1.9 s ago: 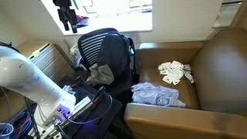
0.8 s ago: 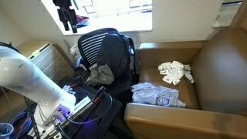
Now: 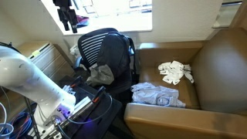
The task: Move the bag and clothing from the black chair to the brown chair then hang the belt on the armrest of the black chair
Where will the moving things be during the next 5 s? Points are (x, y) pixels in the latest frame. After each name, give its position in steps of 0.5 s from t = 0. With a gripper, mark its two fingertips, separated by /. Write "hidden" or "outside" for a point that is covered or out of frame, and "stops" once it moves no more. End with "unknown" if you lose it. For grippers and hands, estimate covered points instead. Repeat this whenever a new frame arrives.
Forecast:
gripper: (76, 33)/(69, 31) (72, 30)/(65, 29) outside/(24, 3) outside/(26, 4) outside/(26, 4) outside/(32, 4) (66, 19)/(55, 21) (69, 21)/(59, 23) (91, 30)/(83, 32) (96, 34)/(89, 35) (103, 36)/(95, 37)

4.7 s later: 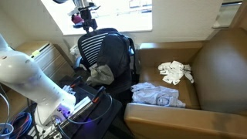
gripper: (96, 35)/(90, 36) (108, 33)/(100, 35) (114, 29)/(108, 31) (118, 30)/(110, 33) (117, 35)/(108, 38) (115, 36)/(107, 39) (115, 35)/(108, 39) (117, 30)/(110, 35) (115, 37)/(108, 40) (116, 38)/(110, 40) (115, 39)/(113, 40)

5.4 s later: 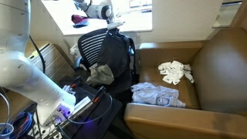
black backpack: (115, 54) (116, 46) (117, 26) (125, 14) (133, 17) (141, 24) (147, 30) (147, 27) (146, 25) (144, 22) (131, 30)
black office chair: (106, 60) (106, 60) (106, 60) (106, 60) (107, 60) (109, 61) stops
gripper: (115, 39)/(114, 39) (117, 29)/(117, 29) (118, 2)/(118, 2) outside outside outside outside (191, 12)/(190, 12) (176, 5)/(175, 5) outside outside

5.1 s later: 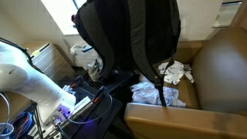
black backpack: (129, 31) (152, 38) (174, 50) (189, 76) (198, 94) (201, 95) stops
gripper: outside outside (178, 6)/(177, 7) (208, 30)/(206, 31) (212, 25)/(206, 28) (168, 18)/(161, 23) (137, 3)/(130, 11) (128, 9)/(121, 16) (108, 25)/(100, 30) (105, 30)/(97, 33) (94, 47)/(85, 49)

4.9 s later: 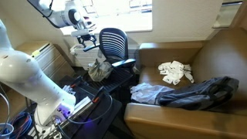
khaki garment: (100, 71) (100, 71) (100, 71) (100, 71) (100, 71) (100, 71) (100, 71) (100, 70) (101, 67) (99, 65) (98, 59)
gripper: (95, 45)/(86, 47) (93, 49)/(84, 50) (90, 62)/(80, 63) (95, 65)/(87, 66) (96, 65)/(88, 66) (99, 68)/(91, 69) (98, 68)/(94, 69) (99, 68)/(99, 68) (103, 55)/(103, 55) (98, 45)/(98, 45) (92, 48)/(92, 48)

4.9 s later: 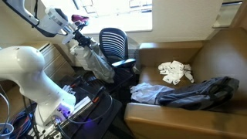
khaki garment: (98, 63) (98, 47) (96, 35) (94, 31) (122, 24) (135, 24) (138, 30) (164, 60) (164, 54) (176, 55) (186, 57)
gripper: (92, 49)/(92, 49) (94, 30)/(94, 30) outside outside outside outside outside (159, 28)/(160, 28) (169, 30)/(169, 30) (191, 31)/(192, 31) (189, 32)/(190, 31)

